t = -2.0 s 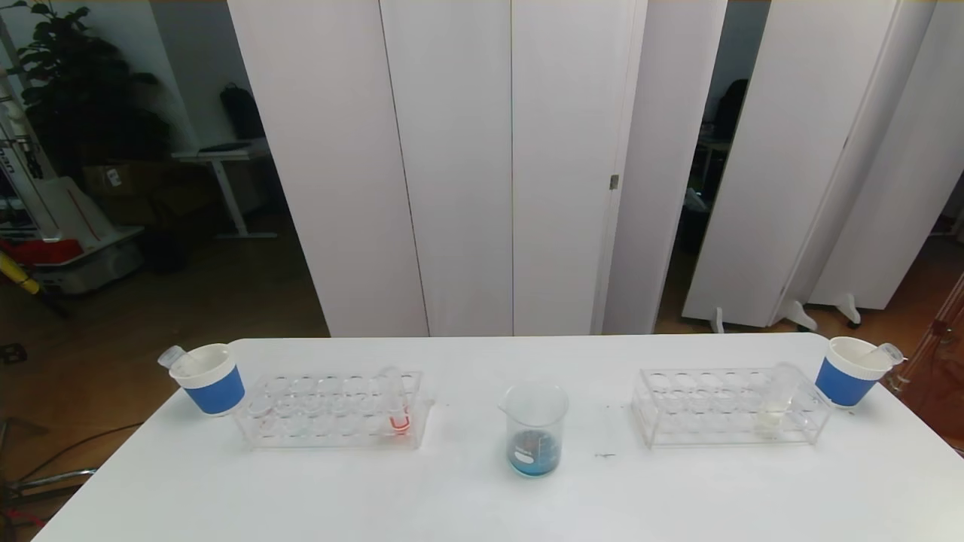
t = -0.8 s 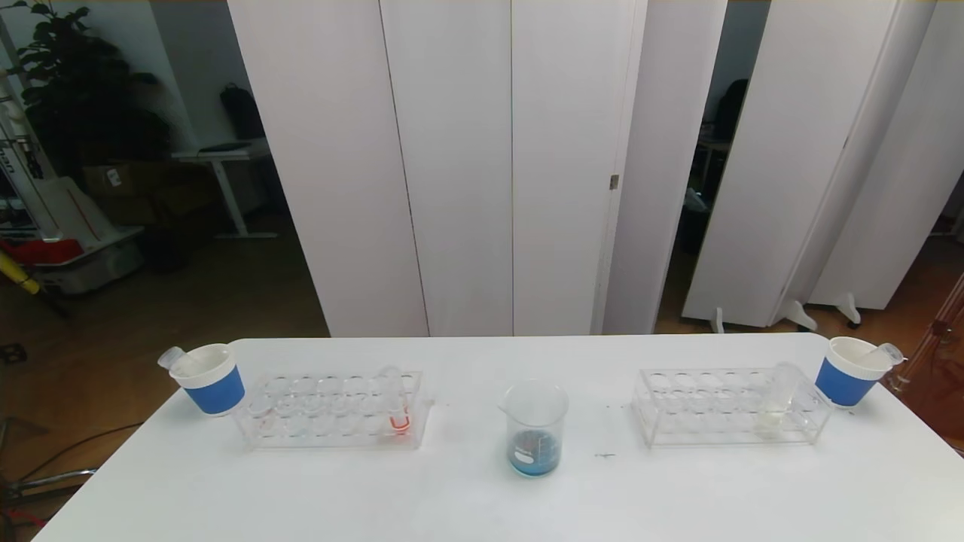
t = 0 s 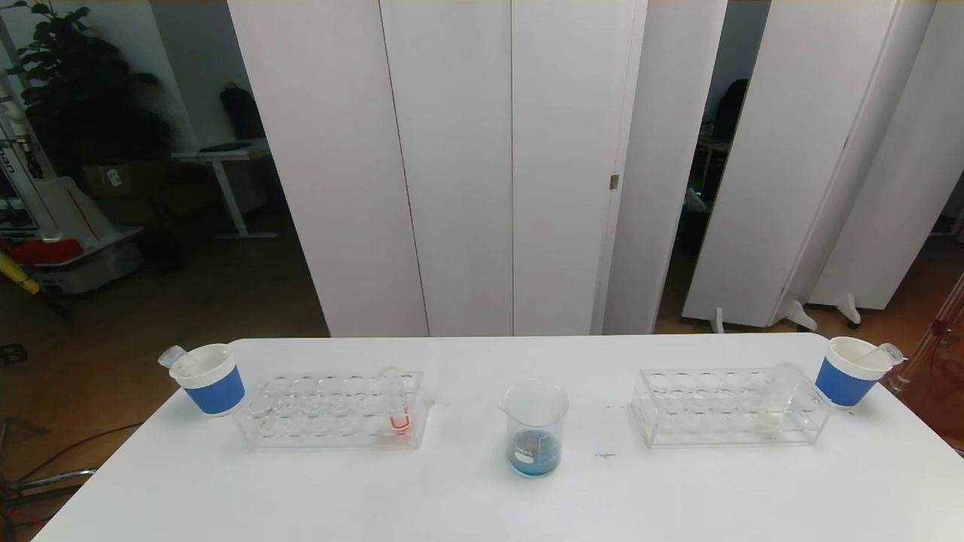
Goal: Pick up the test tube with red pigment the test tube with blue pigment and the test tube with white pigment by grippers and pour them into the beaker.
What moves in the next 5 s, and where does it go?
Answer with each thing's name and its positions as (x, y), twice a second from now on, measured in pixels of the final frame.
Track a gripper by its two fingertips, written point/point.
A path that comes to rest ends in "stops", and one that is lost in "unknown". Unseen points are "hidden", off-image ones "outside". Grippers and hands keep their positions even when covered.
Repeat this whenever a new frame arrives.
robot's left gripper: outside outside outside outside/(121, 257) (168, 302)/(261, 302) (230, 344)/(312, 354) (272, 358)/(348, 371) (301, 377)/(373, 390) (320, 373)/(389, 379) (335, 386)/(402, 392) (343, 385)/(411, 388)

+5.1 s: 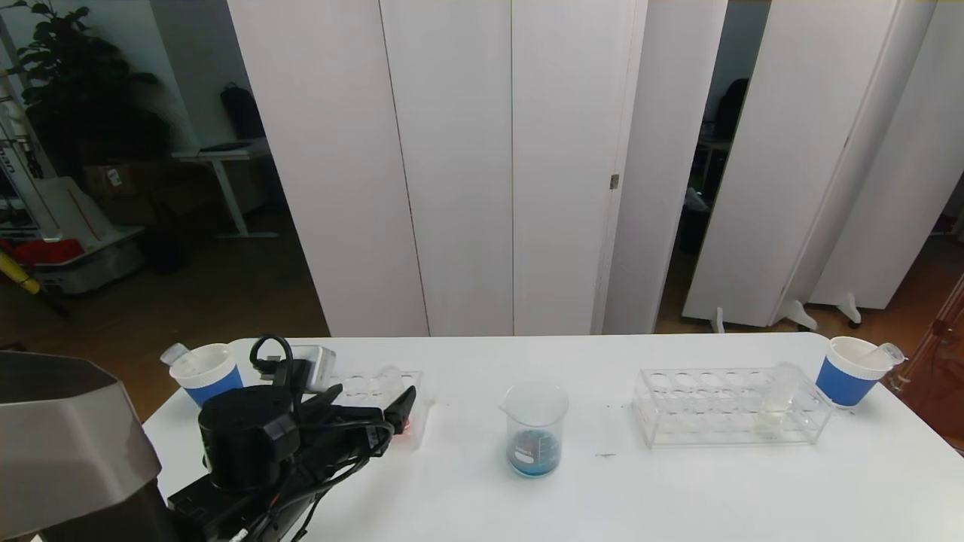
test tube with red pigment: (395, 405) (395, 405) (395, 405) (394, 405) (393, 405) (393, 405) (393, 405) (390, 398) (383, 383) (377, 364) (402, 338)
robot's left gripper: (344, 383)/(412, 386) (350, 376)/(417, 377) (349, 376)/(415, 374) (350, 372)/(415, 370) (375, 375)/(400, 375) (377, 376)/(398, 376) (379, 372)/(400, 372) (380, 361)/(401, 362) (374, 344)/(396, 345) (366, 324)/(389, 326) (377, 297)/(401, 302)

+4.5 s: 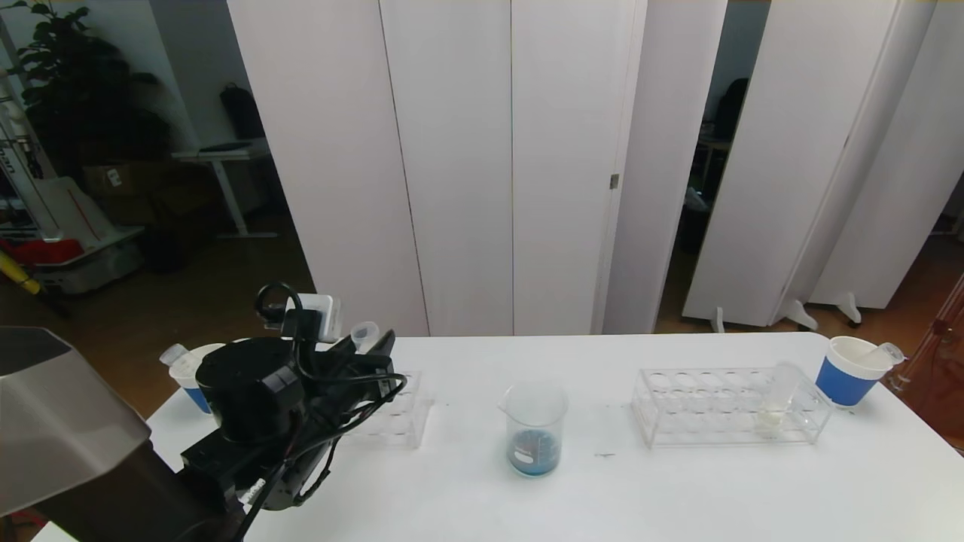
test tube with red pigment: (375, 366) (400, 339) (425, 313) (460, 302) (494, 292) (496, 297) (494, 303) (493, 309) stops
robot's left gripper: (366, 326)/(390, 328) (374, 299)/(398, 303) (424, 268)/(448, 277) (471, 258)/(493, 270) (503, 250)/(525, 264) (510, 265)/(529, 284) (511, 272)/(528, 294) (509, 288)/(521, 311) (511, 298)/(519, 321) (513, 294)/(519, 317) (513, 290)/(519, 312)

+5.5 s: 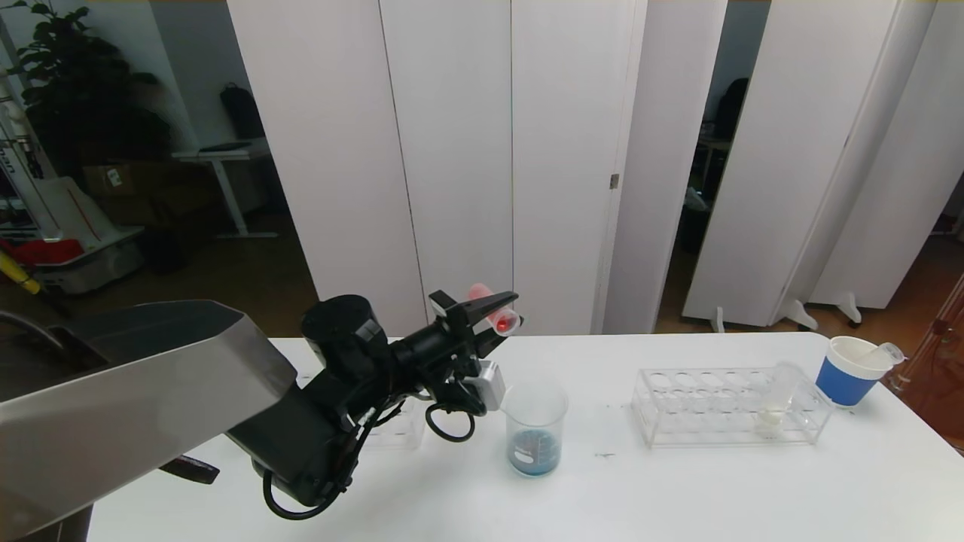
test tube with red pigment: (494, 309) (501, 310) (509, 311) (514, 311) (515, 309) (514, 306) (513, 302) stops
robot's left gripper: (514, 294)/(519, 315) (530, 291)/(534, 313) (536, 297)/(540, 319) (535, 297)/(539, 318) (536, 293)/(540, 314) (535, 290)/(539, 311) (534, 286)/(538, 308) stops

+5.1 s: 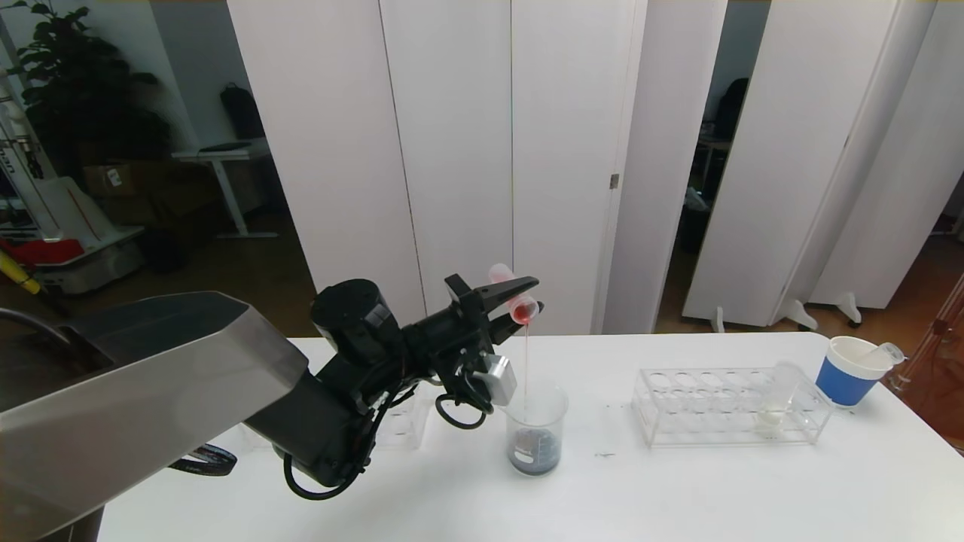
test tube with red pigment: (512, 295) (509, 294) (509, 294) (507, 294) (504, 293) (502, 292) (493, 292) (479, 292) (450, 292) (425, 298) (402, 298)
robot's left gripper: (533, 279)/(537, 300) (531, 280)/(535, 301) (530, 280)/(534, 301) (529, 281)/(532, 301) (525, 280)/(528, 300) (524, 278)/(527, 298) (518, 277)/(524, 299) (498, 267)/(505, 289) (456, 264)/(470, 285) (431, 265)/(453, 280) (400, 257)/(425, 261)

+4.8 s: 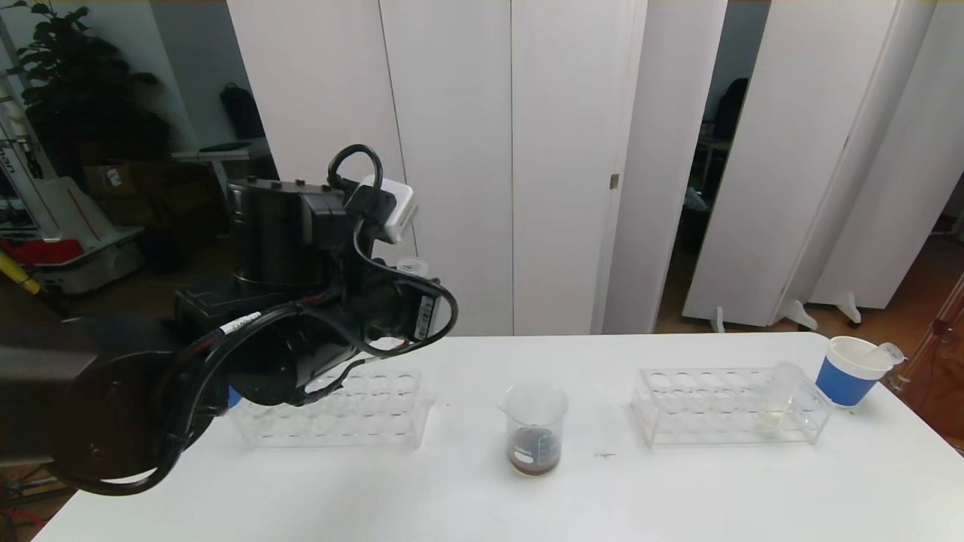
test tube with red pigment: (413, 300) (385, 296) (333, 294) (252, 275) (221, 290) (204, 314) (206, 336) (206, 352) (202, 359) stops
robot's left gripper: (409, 265)/(434, 274) (382, 256)/(408, 256) (326, 260)/(353, 261) (238, 233)/(267, 232) (175, 239)/(205, 238) (178, 268)/(205, 265) (188, 298)/(213, 295) (191, 313)/(216, 310) (184, 321)/(209, 317) (156, 323)/(234, 312) (154, 319)/(233, 309)

